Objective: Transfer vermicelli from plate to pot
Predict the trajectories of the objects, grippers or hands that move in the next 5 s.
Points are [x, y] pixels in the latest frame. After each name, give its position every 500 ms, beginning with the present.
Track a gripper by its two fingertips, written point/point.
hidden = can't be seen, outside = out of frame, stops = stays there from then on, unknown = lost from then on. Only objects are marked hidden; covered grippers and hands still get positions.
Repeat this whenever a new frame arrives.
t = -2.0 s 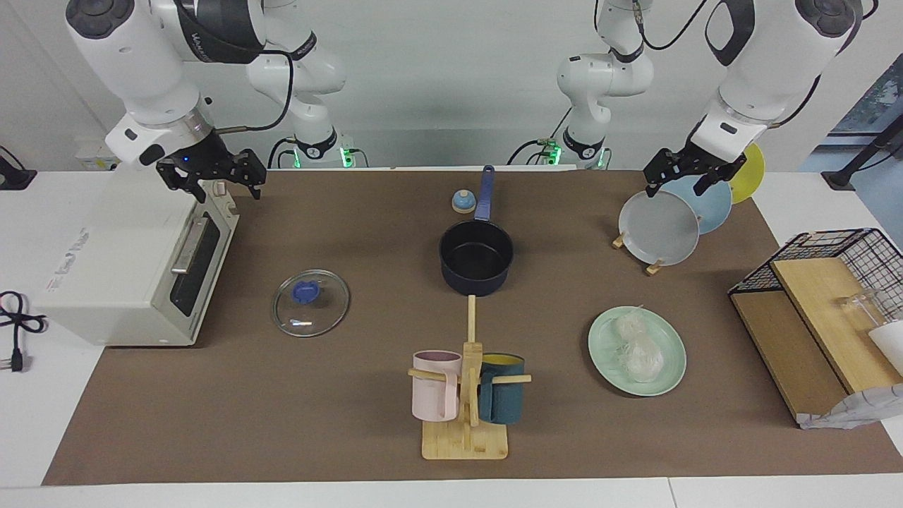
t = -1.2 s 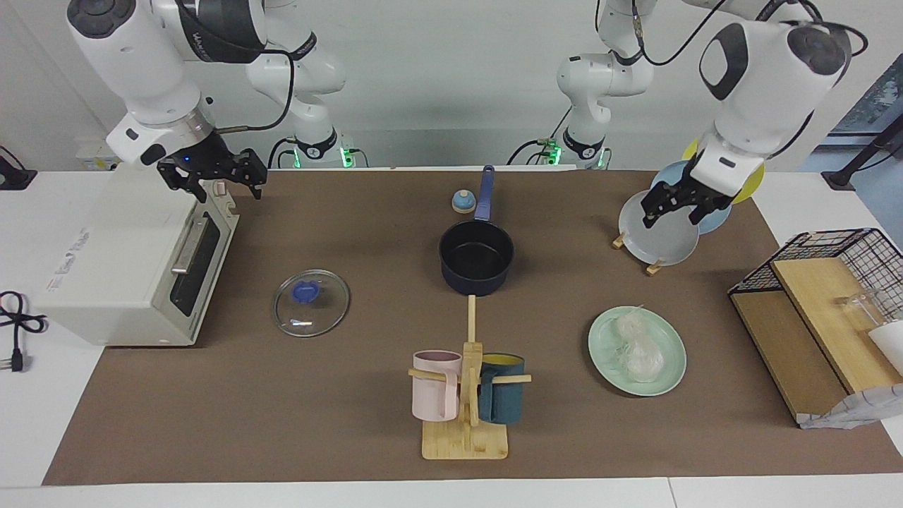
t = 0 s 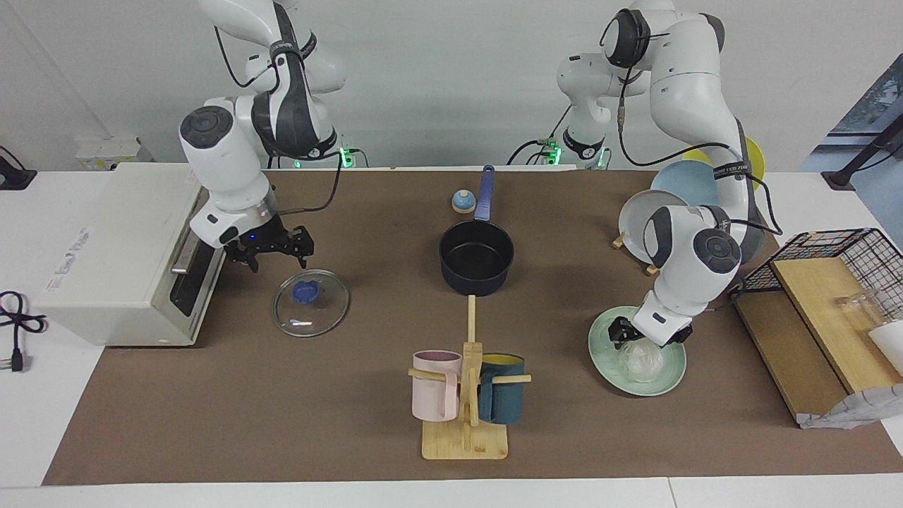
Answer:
white vermicelli bundle: [639, 349] [637, 349] [604, 268] [501, 228] [474, 242] [473, 259] stops
glass lid with blue knob: [310, 302] [310, 302] [310, 302] [310, 302] [310, 302] [310, 302] [310, 301] [335, 291] [405, 264] [464, 248] [477, 247]
robot's left gripper: [619, 346]/[659, 347] [633, 348]/[645, 348] [610, 267]/[621, 266] [491, 209]/[502, 209] [467, 234]/[476, 234] [462, 261]/[472, 261] [466, 262]/[489, 262] [592, 213]/[635, 211] [645, 205]/[689, 204] [642, 195]/[688, 194] [642, 189]/[688, 188]
robot's right gripper: [258, 267]/[303, 264] [281, 282]/[322, 279] [284, 287]/[324, 283] [285, 292]/[325, 287] [287, 297]/[323, 292] [290, 299]/[320, 294] [292, 299]/[319, 295] [306, 287]/[336, 280] [397, 254]/[426, 251] [458, 235]/[486, 233] [464, 237]/[491, 236]

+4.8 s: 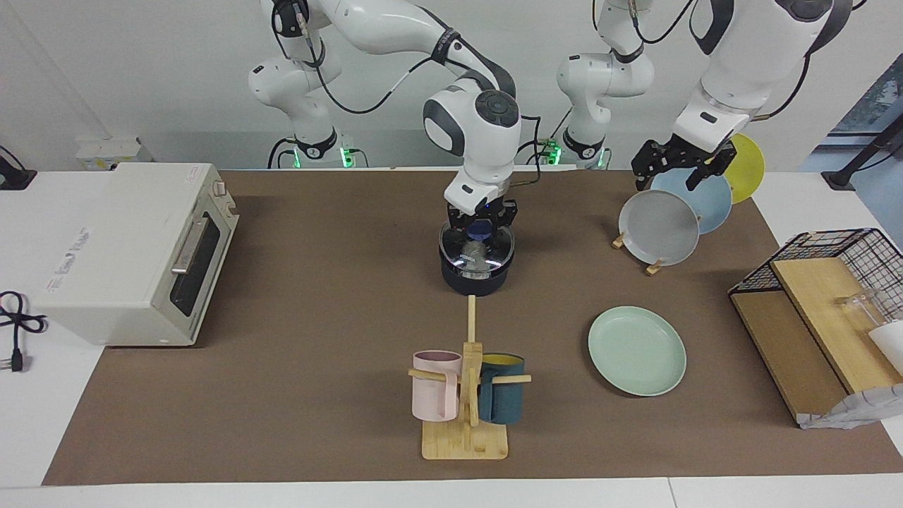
robot's right gripper: [465, 236]/[492, 235] [464, 238]/[491, 237] [466, 241]/[493, 240] [465, 242]/[492, 241] [456, 246]/[496, 244] [407, 257]/[450, 257] [275, 219]/[327, 219] [234, 199]/[286, 200] [218, 189]/[268, 190] [207, 189]/[257, 190] [199, 190]/[250, 191]

